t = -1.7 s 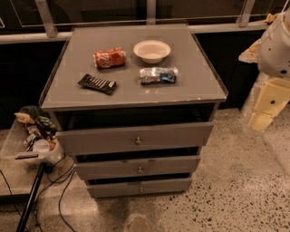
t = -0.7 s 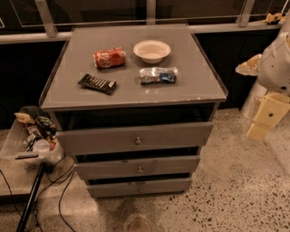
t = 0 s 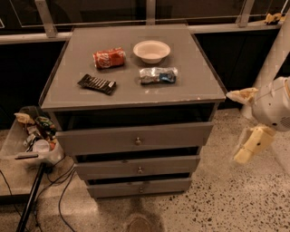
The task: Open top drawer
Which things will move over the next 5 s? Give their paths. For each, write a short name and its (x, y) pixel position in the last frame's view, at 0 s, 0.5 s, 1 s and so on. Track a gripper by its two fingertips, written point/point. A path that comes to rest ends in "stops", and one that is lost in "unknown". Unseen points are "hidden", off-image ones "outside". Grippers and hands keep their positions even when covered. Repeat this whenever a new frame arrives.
white gripper with yellow fingers: (227, 95)/(236, 161) (214, 111)/(219, 177) (208, 117)/(212, 183) (194, 115)/(193, 175) (188, 114)/(181, 171) (186, 114)/(173, 167) (184, 114)/(170, 166) (184, 113)/(172, 165) (184, 113)/(175, 164) (181, 111)/(175, 160) (176, 110)/(172, 158)

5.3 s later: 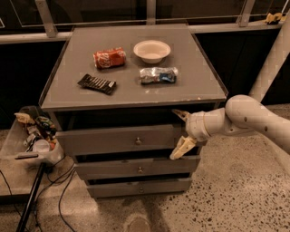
white gripper with yellow fingers: (173, 111)/(171, 158) (170, 112)/(169, 159) (168, 114)/(166, 160) (166, 117)/(164, 157) (164, 120)/(163, 145) (163, 123)/(162, 137) (163, 124)/(162, 137) (160, 131)/(160, 142) (154, 146)/(154, 150) (149, 150)/(150, 153) (152, 136)/(153, 140)

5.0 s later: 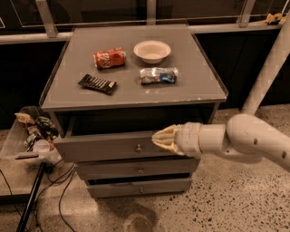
white gripper with yellow fingers: (152, 136)/(153, 140) (156, 120)/(152, 161) (165, 121)/(160, 175) (175, 129)/(173, 186) (178, 131)/(176, 189) (173, 125)/(172, 180) (173, 121)/(169, 173) (170, 125)/(166, 161) (169, 127)/(166, 154) (168, 129)/(167, 148) (168, 130)/(168, 143)

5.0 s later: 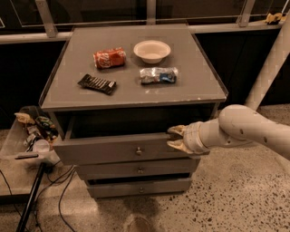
grey wooden drawer with knob: (135, 139) (135, 139) (135, 140) (135, 140) (135, 140) (135, 141) (135, 141) (135, 141) (135, 141) (135, 143) (135, 145)
white gripper with yellow fingers: (168, 130)/(168, 143) (167, 132)/(167, 144) (167, 134)/(167, 144) (167, 135)/(167, 145) (167, 135)/(167, 145) (168, 129)/(167, 160) (169, 123)/(168, 175) (169, 125)/(167, 171) (165, 132)/(163, 159) (166, 136)/(164, 153) (166, 140)/(164, 155)

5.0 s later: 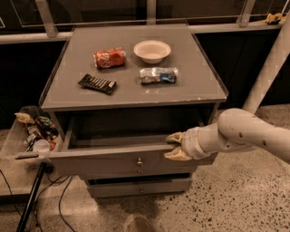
grey wooden drawer with knob: (135, 145) (135, 146) (135, 147) (135, 147) (135, 147) (135, 149) (135, 152) stops
white gripper with yellow fingers: (166, 140)/(164, 155) (166, 143)/(166, 158) (166, 143)/(166, 159) (168, 143)/(167, 163) (169, 142)/(167, 168) (171, 144)/(169, 170) (174, 152)/(174, 168) (174, 155)/(174, 170) (174, 156)/(174, 171) (174, 155)/(174, 173) (173, 153)/(172, 179)

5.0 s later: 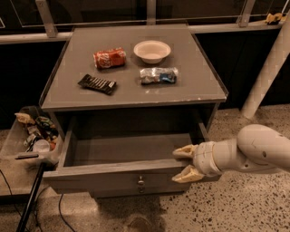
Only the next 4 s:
grey wooden drawer with knob: (135, 154) (135, 154) (135, 155) (135, 157) (135, 159) stops
white gripper with yellow fingers: (173, 153)/(172, 179) (173, 156)/(172, 172) (173, 157)/(173, 173) (175, 161)/(175, 178) (177, 165)/(176, 182) (178, 165)/(177, 183) (179, 166)/(178, 183) (179, 166)/(178, 187) (179, 166)/(178, 198)

